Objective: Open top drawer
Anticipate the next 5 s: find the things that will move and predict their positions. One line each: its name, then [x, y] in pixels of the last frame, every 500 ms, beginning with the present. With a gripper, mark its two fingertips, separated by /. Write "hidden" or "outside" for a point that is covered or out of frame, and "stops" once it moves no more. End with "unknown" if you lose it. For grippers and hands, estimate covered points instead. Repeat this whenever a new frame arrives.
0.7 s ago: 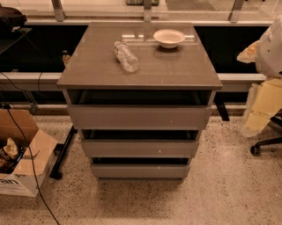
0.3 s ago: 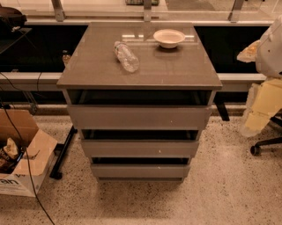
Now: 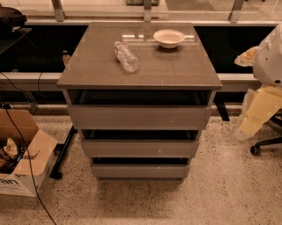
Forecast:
gripper with yellow fingers: [235, 62]/[239, 136] [225, 77]/[227, 147] [218, 85]/[218, 149] [213, 90]/[211, 147] [207, 94]/[203, 145] [197, 98]/[187, 149] [189, 98]/[176, 145] [184, 98]/[169, 142] [181, 99]/[167, 140] [178, 101]/[166, 136] [177, 106]/[170, 128]

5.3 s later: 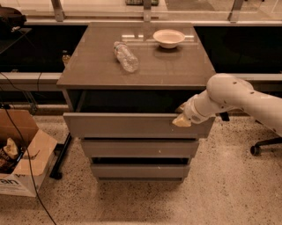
gray drawer: [139, 110] [139, 110] [139, 110] [139, 110] [139, 112] [139, 114] [139, 116] [139, 116] [139, 116] [139, 117] [139, 122]
gripper with yellow fingers: [176, 110]/[174, 122] [175, 110]/[173, 122] [179, 110]/[173, 129] [184, 108]/[174, 140] [183, 112]/[175, 135] [181, 117]/[179, 130] [181, 120]/[179, 134] [184, 116]/[180, 143] [188, 112]/[180, 152] [191, 120]/[186, 160] [190, 128]/[188, 159]

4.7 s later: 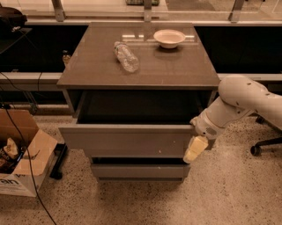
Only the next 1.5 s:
gray drawer: [139, 118] [139, 123] [139, 128] [139, 131]
gripper with yellow fingers: [191, 122]/[187, 161] [190, 131]/[188, 158] [193, 136]/[192, 167] [196, 139]/[195, 177]

